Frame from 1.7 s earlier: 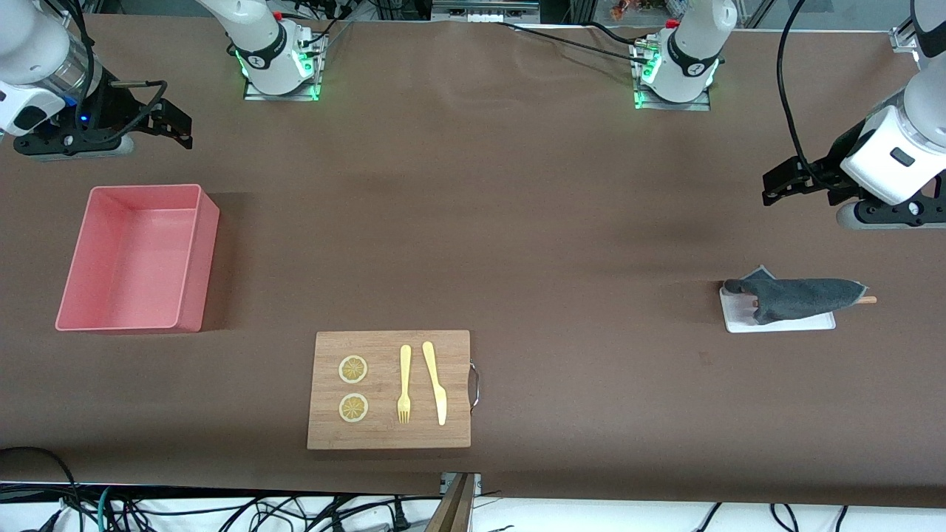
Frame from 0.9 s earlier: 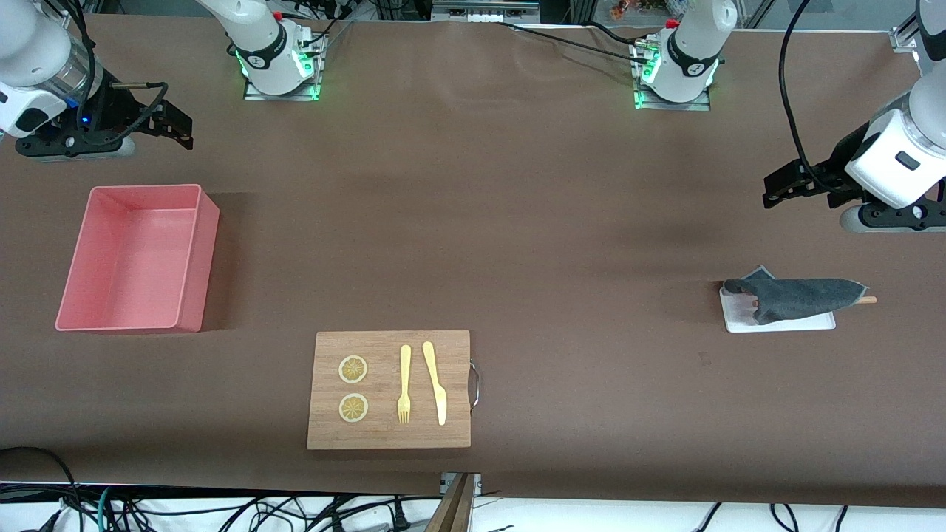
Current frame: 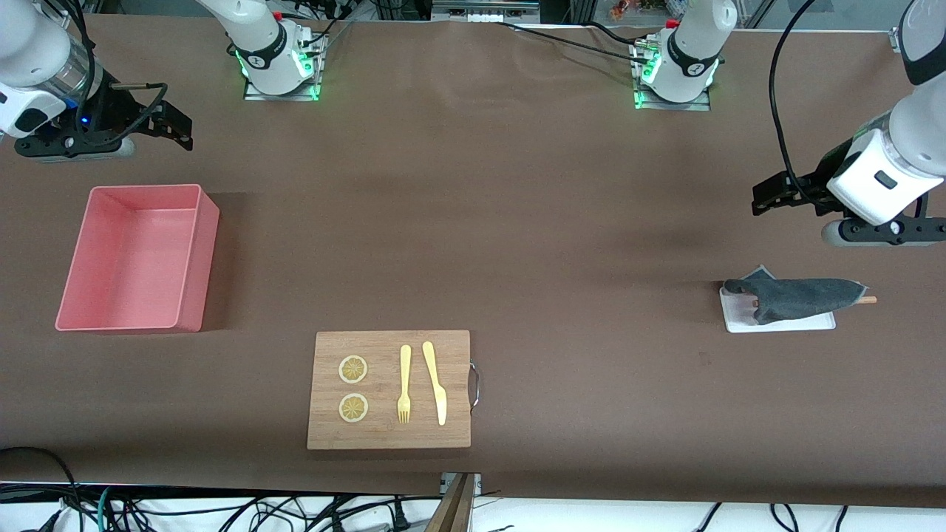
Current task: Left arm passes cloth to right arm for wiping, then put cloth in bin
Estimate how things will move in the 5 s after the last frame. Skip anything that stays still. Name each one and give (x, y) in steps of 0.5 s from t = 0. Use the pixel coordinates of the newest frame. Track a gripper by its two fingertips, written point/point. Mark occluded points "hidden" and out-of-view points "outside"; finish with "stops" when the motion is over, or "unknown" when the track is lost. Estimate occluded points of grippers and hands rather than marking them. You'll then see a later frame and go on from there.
robot's left gripper: (755, 209)/(814, 209) (767, 251)/(822, 248) (771, 292)/(822, 286) (759, 301)/(809, 300) (746, 303)/(797, 307) (743, 318)/(793, 328) (737, 313)/(778, 329) (744, 309)/(777, 327) (758, 318)/(771, 328) (758, 322)/(759, 323) (761, 324)/(761, 325)

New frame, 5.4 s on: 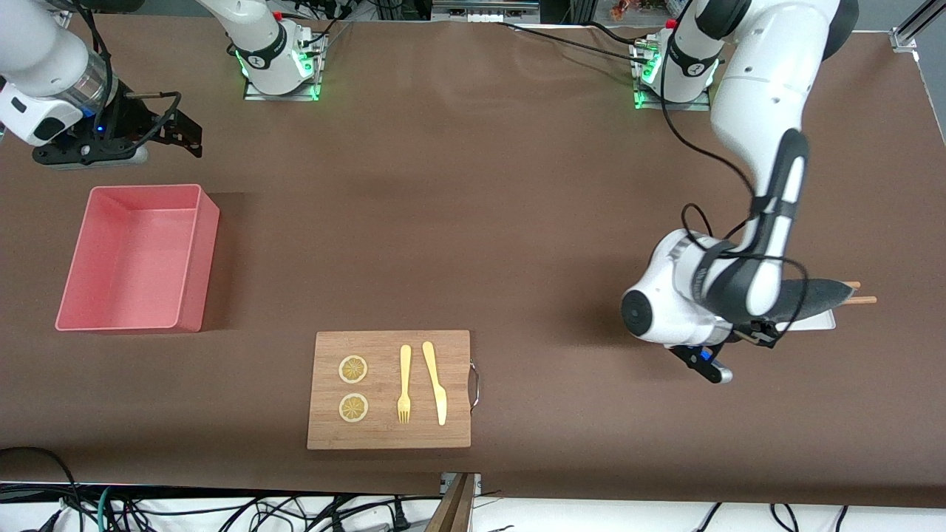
grey and pink cloth: (786, 297) hidden hidden (555, 214) (481, 210) (465, 207) (468, 197) (460, 169) stops
robot's left gripper: (772, 325)/(773, 325) (790, 257)/(791, 257) (707, 195)/(708, 195) (576, 172)/(577, 173) (485, 175)/(486, 176) (472, 175)/(473, 175) (452, 152)/(453, 152) (442, 125)/(443, 125) (440, 113)/(441, 113) (436, 118)/(437, 119) (436, 119)/(437, 120)
robot's right gripper: (144, 157)/(197, 154) (134, 117)/(191, 112) (153, 120)/(204, 93) (208, 177)/(227, 128) (257, 228)/(254, 181) (320, 258)/(315, 214) (405, 261)/(403, 217) (436, 252)/(433, 208) (440, 242)/(436, 198) (449, 206)/(442, 162) (431, 204)/(424, 163)

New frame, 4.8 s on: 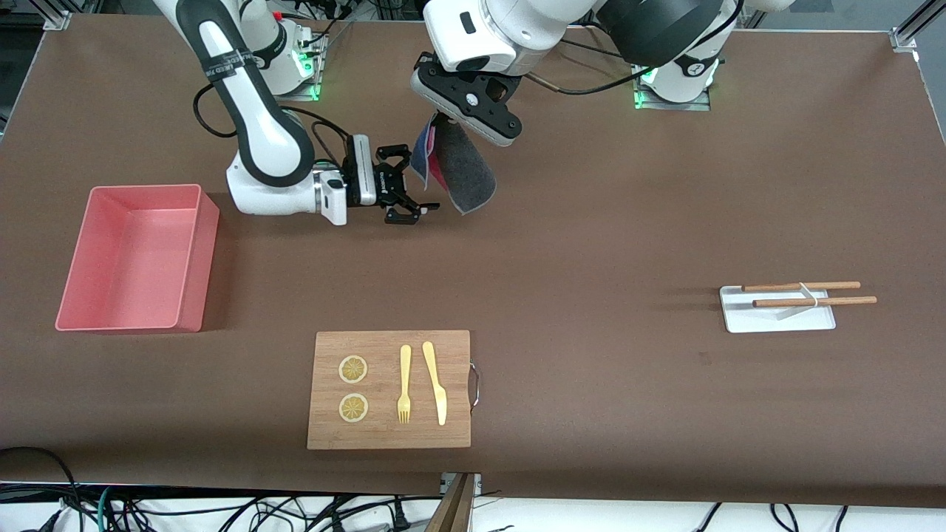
grey and pink cloth: (454, 166) (455, 166) (456, 166) (457, 165) (457, 164) (443, 199) (399, 216) (357, 217) (335, 231) (335, 246) (342, 259)
robot's left gripper: (436, 119)/(437, 120) (436, 119)/(437, 120) (435, 119)/(436, 120) (435, 119)/(436, 120) (435, 119)/(436, 120) (425, 113)/(446, 126) (412, 98)/(465, 132) (447, 125)/(503, 155) (590, 201)/(647, 218) (722, 241)/(781, 251) (752, 265)/(811, 271)
robot's right gripper: (440, 203)/(433, 161) (438, 195)/(430, 155) (453, 184)/(443, 143) (454, 189)/(449, 154) (457, 177)/(457, 176) (449, 184)/(449, 183) (403, 180)/(403, 179) (359, 183)/(359, 182) (332, 203)/(333, 202) (331, 210)/(332, 210) (343, 219)/(343, 219)

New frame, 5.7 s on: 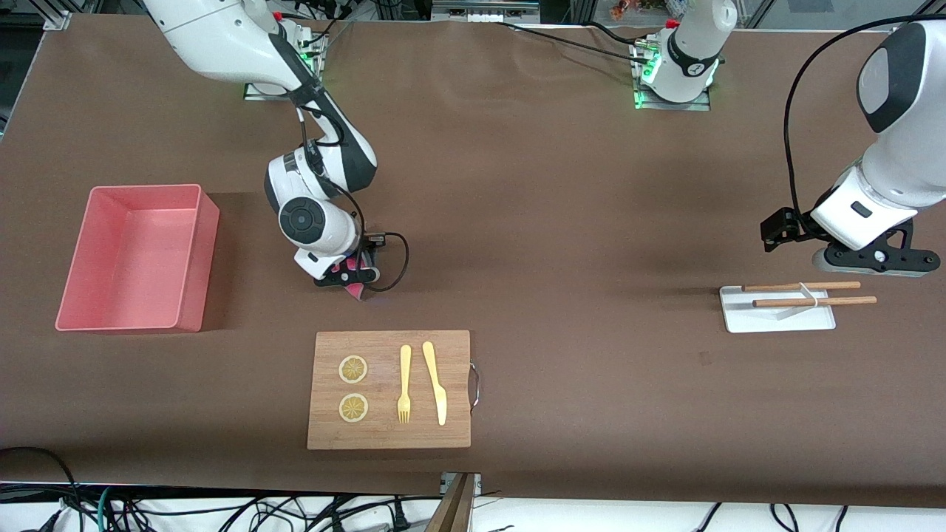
grey and pink cloth: (352, 276) (311, 282) (271, 287) (262, 294) (322, 293) (381, 288) (355, 285) (312, 283) (270, 281) (211, 248) (150, 208)
robot's left gripper: (768, 247)/(827, 251) (755, 230)/(810, 233) (756, 224)/(811, 226) stops
robot's right gripper: (365, 247)/(365, 247) (338, 250)/(339, 250) (272, 263)/(273, 263) (261, 269)/(262, 269) (338, 264)/(338, 264) (407, 258)/(408, 258) (385, 260)/(385, 260) (305, 268)/(306, 268) (255, 259)/(256, 258) (210, 194)/(211, 193) (119, 155)/(120, 155)

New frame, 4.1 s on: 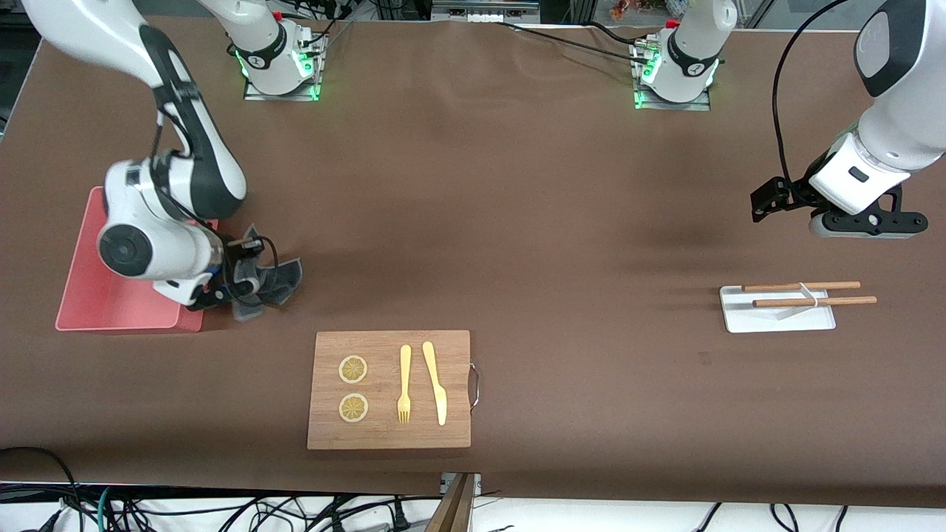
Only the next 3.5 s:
grey and pink cloth: (263, 281) (201, 241) (139, 201) (122, 219) (129, 238) (125, 235) (134, 239) (142, 242)
robot's right gripper: (249, 251)/(250, 251) (199, 183)/(200, 182) (103, 153)/(104, 153) (77, 183)/(78, 182) (82, 206)/(84, 206) (80, 200)/(84, 199) (71, 209)/(109, 203) (51, 177)/(107, 169)

